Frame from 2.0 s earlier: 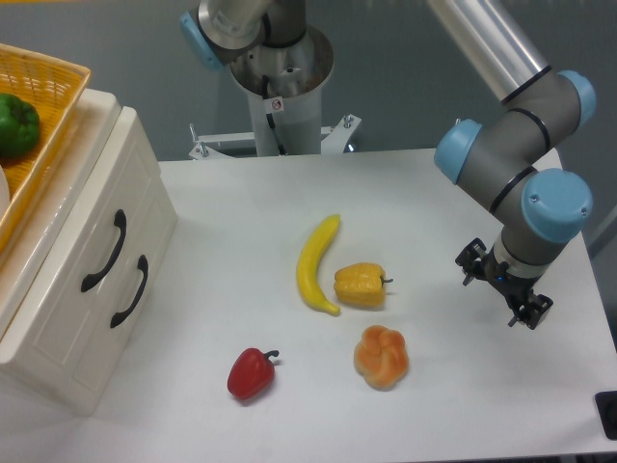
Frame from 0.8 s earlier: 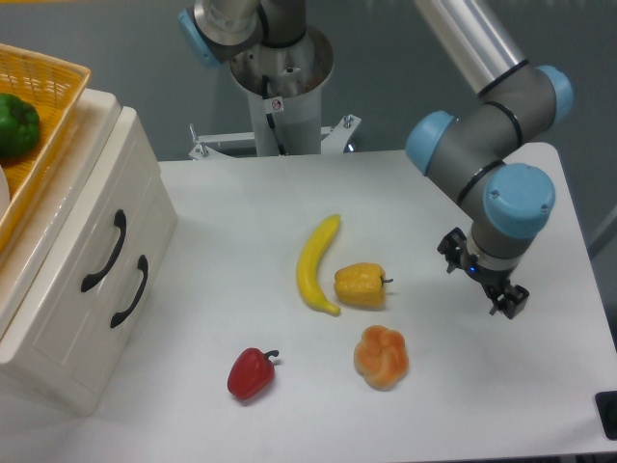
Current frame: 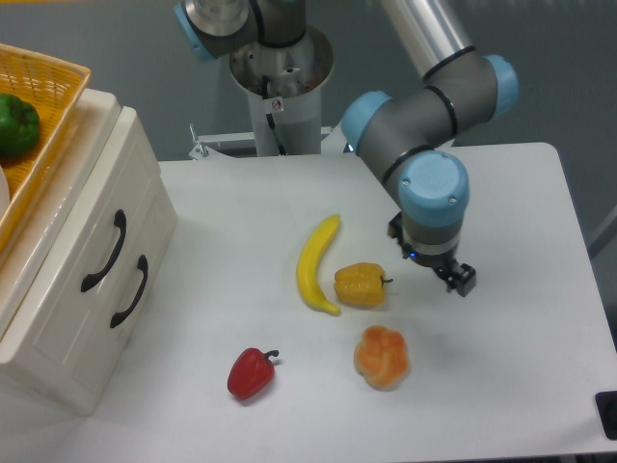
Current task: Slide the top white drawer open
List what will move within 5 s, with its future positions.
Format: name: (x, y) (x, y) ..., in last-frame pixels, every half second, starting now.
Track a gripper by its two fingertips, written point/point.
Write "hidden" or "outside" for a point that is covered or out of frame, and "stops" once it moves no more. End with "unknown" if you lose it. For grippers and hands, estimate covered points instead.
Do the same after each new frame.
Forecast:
gripper: (452, 285)/(410, 250) (390, 288)/(339, 264) (308, 291)/(252, 273) (235, 299)/(183, 274) (217, 291)/(161, 269) (186, 287)/(129, 264) (180, 277)/(122, 254) (164, 274)/(106, 252) (162, 274)/(105, 252) (162, 276)/(104, 253) (178, 284)/(121, 262)

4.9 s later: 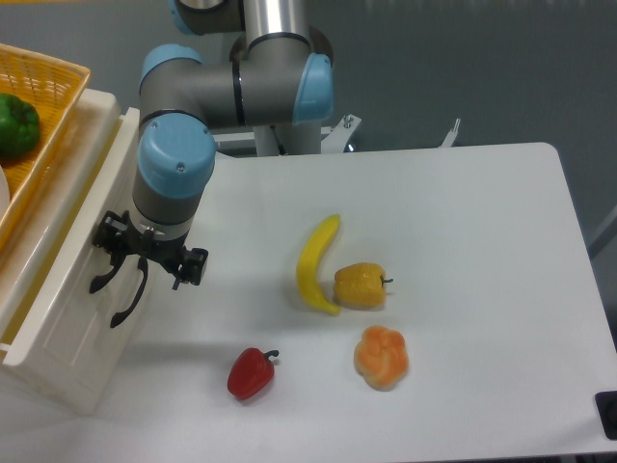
top white drawer: (80, 243) (82, 244) (86, 246) (93, 248) (100, 251) (108, 253) (116, 256) (121, 258) stops
gripper: (175, 284)/(117, 262) (180, 284)/(123, 262) (187, 285)/(130, 263) (203, 287)/(147, 265) (221, 290)/(165, 270) (240, 295)/(183, 275) (258, 297)/(201, 278) (271, 300)/(214, 282) stops

